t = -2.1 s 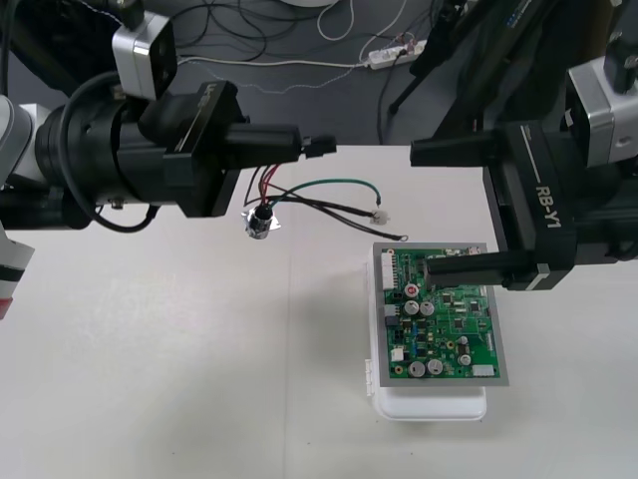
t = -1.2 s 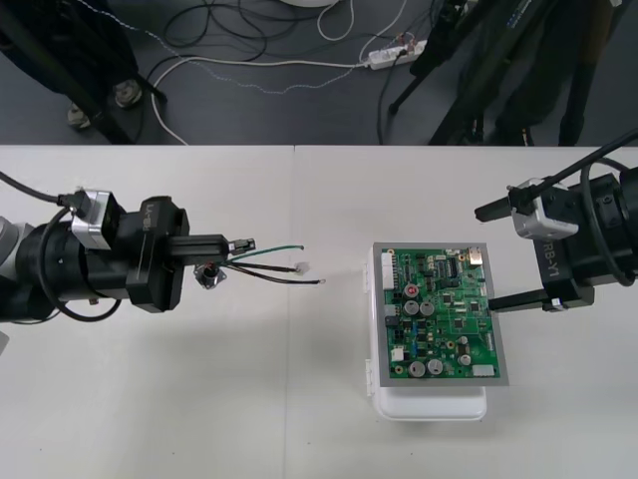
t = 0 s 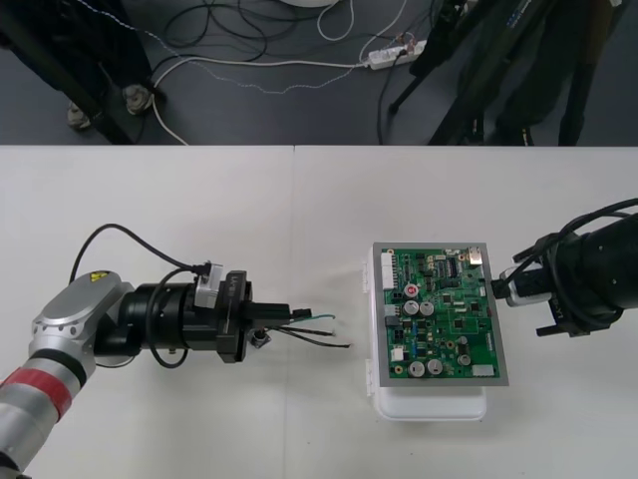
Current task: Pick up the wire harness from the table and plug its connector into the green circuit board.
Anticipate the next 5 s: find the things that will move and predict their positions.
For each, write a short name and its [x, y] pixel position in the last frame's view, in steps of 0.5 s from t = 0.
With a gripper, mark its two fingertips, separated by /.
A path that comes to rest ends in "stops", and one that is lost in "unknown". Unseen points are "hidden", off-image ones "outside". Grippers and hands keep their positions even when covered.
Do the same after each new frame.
wire harness: [293, 327] [315, 321] [325, 326] [334, 330] [337, 332] stops
left gripper: [289, 310]/[289, 318] [315, 303]/[315, 311] [331, 306]/[331, 315] [348, 310]/[347, 319] [353, 314]/[352, 323] [356, 318]/[355, 327] [357, 317]/[356, 325] [359, 315]/[358, 323] [362, 314]/[361, 323] stops
right gripper: [513, 259]/[536, 332] [518, 265]/[536, 334] [501, 273]/[517, 340] [483, 281]/[496, 345] [478, 283]/[491, 347] stops

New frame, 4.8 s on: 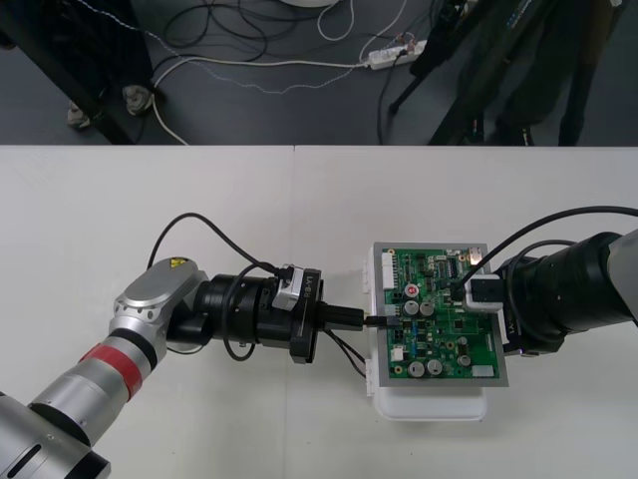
left gripper: [364, 315]/[363, 324] [365, 312]/[364, 321] [366, 312]/[365, 321] [370, 313]/[368, 322] [374, 314]/[372, 323] [357, 300]/[354, 323] [340, 285]/[336, 323] [313, 263]/[307, 313] [241, 210]/[233, 266] [168, 157]/[159, 219] [165, 139]/[157, 204]
right gripper: [477, 286]/[488, 351] [477, 287]/[489, 352] [477, 287]/[489, 352] [478, 288]/[490, 353] [478, 288]/[490, 353] [494, 286]/[508, 356] [510, 284]/[526, 359] [521, 274]/[541, 354] [514, 232]/[541, 320] [506, 190]/[542, 286] [494, 187]/[528, 288]

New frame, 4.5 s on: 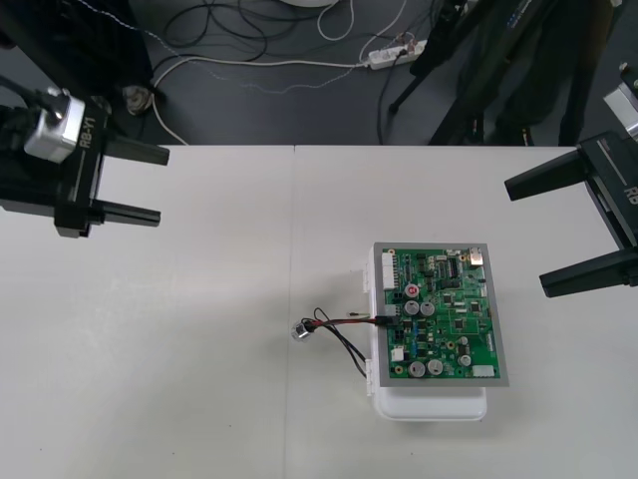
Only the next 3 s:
left gripper: [168, 157]/[159, 219] [165, 139]/[157, 204] [161, 121]/[155, 189] [159, 114]/[154, 184] stops
right gripper: [506, 190]/[542, 286] [494, 187]/[528, 288] [482, 185]/[513, 290] [474, 181]/[501, 289] [470, 181]/[495, 289] stops

